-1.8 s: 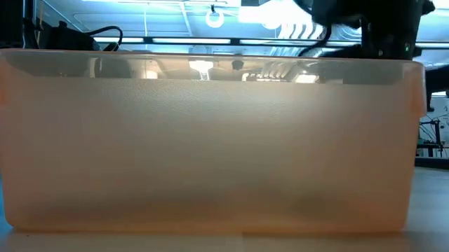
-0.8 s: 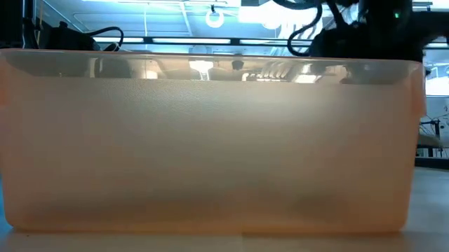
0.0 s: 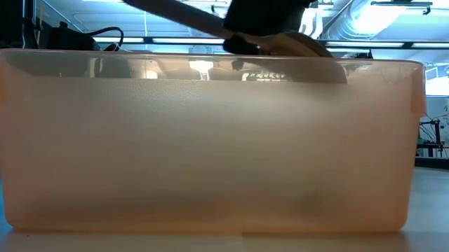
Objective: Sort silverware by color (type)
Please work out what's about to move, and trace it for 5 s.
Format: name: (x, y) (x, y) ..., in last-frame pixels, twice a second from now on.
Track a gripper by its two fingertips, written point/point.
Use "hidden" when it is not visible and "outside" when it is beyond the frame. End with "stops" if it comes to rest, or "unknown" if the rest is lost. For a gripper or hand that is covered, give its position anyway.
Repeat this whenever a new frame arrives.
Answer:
tan utensil with gray handle: (235, 34) (217, 97) hidden hidden hidden hidden hidden hidden hidden hidden hidden
robot's right gripper: (237, 31)/(237, 34) (234, 94)/(234, 102) (245, 49)/(237, 72) (279, 58)/(278, 58) (301, 108)/(301, 108) (331, 135)/(337, 135) (328, 157)/(337, 157) (328, 165)/(331, 164) (321, 161)/(321, 161) (291, 127)/(291, 127) (236, 89)/(237, 89)

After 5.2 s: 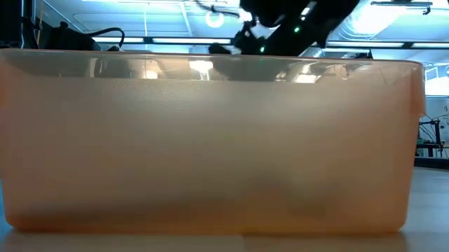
robot's left gripper: (161, 109)/(161, 109) (161, 109)/(161, 109) (161, 109)/(161, 109) (161, 110)/(161, 110) (160, 109)/(160, 109) (166, 94)/(166, 94) (137, 94)/(137, 93) outside outside outside outside
robot's right gripper: (222, 101)/(222, 101) (227, 123)/(227, 123) (225, 126)/(231, 127) (241, 91)/(244, 91) (243, 90)/(243, 90) (284, 76)/(284, 76) (285, 80)/(285, 80) (285, 80)/(285, 80) (290, 74)/(290, 74) stops

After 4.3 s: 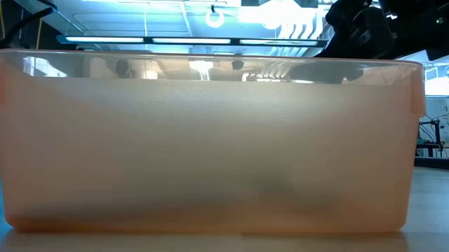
robot's left gripper: outside outside outside outside outside outside outside outside outside outside (92, 95)/(92, 95)

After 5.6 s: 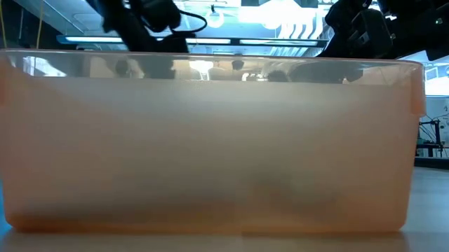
robot's left gripper: (181, 93)/(181, 93) (220, 94)/(220, 94) (241, 109)/(241, 109) (239, 115)/(239, 115) (235, 122)/(235, 122) (232, 127)/(233, 127) (233, 113)/(233, 113) (230, 112)/(230, 112) (206, 102)/(206, 102) (145, 120)/(147, 120) (117, 141)/(125, 143)
robot's right gripper: (291, 74)/(291, 74) (284, 80)/(284, 80) (280, 88)/(280, 88) (280, 89)/(280, 89) (280, 89)/(280, 89) (281, 90)/(281, 90) stops

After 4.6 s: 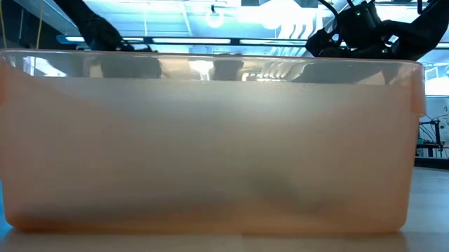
robot's left gripper: (136, 128)/(139, 129) (122, 143)/(130, 144) (126, 145)/(134, 145) (129, 147)/(131, 147) (140, 150)/(140, 150) (154, 112)/(154, 112) (136, 124)/(140, 124) (140, 149)/(147, 151) (147, 151)/(147, 151) (153, 119)/(153, 119) (176, 41)/(176, 41)

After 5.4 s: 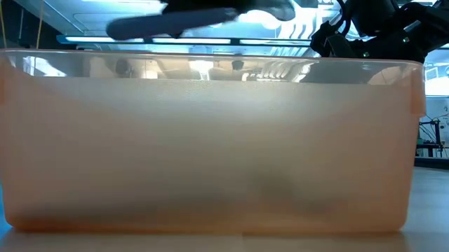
translucent orange plastic bin: (209, 142) (209, 142) (206, 144) (203, 145) (213, 146) (213, 146) (215, 146) (219, 147) stops
metal spoon with gray handle: (201, 19) (193, 103) (232, 142) (270, 181) hidden hidden hidden hidden hidden hidden hidden
robot's left gripper: outside (254, 47)/(254, 47) (246, 75)/(245, 73) (252, 99)/(252, 98) (269, 96)/(269, 96) (290, 77)/(290, 77) (288, 97)/(288, 97) (283, 96)/(283, 96) (258, 59)/(258, 59) (199, 66)/(199, 66) (167, 84)/(167, 84)
robot's right gripper: (284, 94)/(284, 94) (284, 95)/(284, 95) (285, 97)/(285, 97) (286, 99)/(286, 99) (284, 97)/(284, 97) (285, 98)/(285, 98) (285, 98)/(285, 98) (285, 98)/(285, 98) (292, 90)/(292, 90) (310, 96)/(310, 96) (318, 95)/(318, 95)

